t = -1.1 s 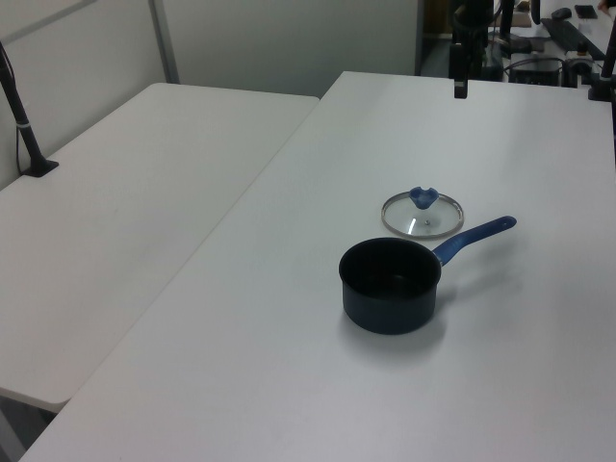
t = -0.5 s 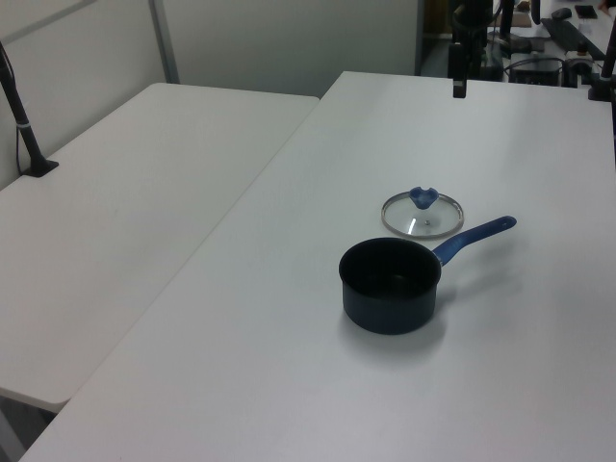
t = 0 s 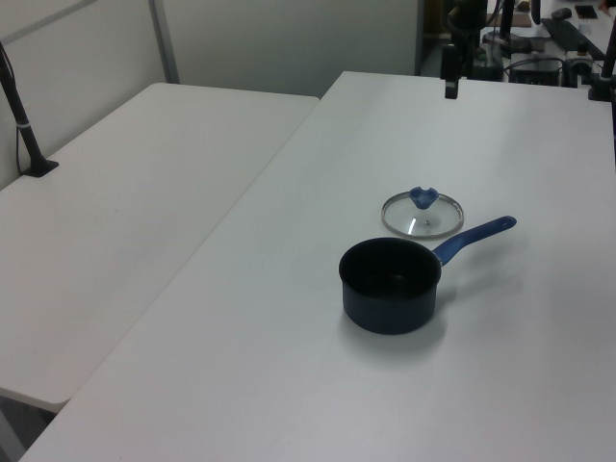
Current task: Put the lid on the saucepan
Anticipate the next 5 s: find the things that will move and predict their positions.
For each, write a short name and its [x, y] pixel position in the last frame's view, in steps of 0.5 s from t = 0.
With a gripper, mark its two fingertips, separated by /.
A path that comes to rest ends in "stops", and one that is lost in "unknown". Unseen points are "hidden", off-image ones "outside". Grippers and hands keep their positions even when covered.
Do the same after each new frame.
glass lid with blue knob: [423, 214] [423, 214] [423, 214] [422, 213] [421, 213] [421, 213] [408, 210] [391, 208] [391, 246] [393, 256] [390, 265]
gripper: [465, 78]/[451, 99] [448, 100]/[437, 122] [440, 138]/[435, 160] [436, 176]/[432, 199] [425, 187]/[421, 209] [421, 196]/[419, 213] [410, 183]/[405, 198] [393, 193]/[386, 208] [393, 227]/[387, 244] [394, 237]/[388, 255] [395, 222]/[385, 251]

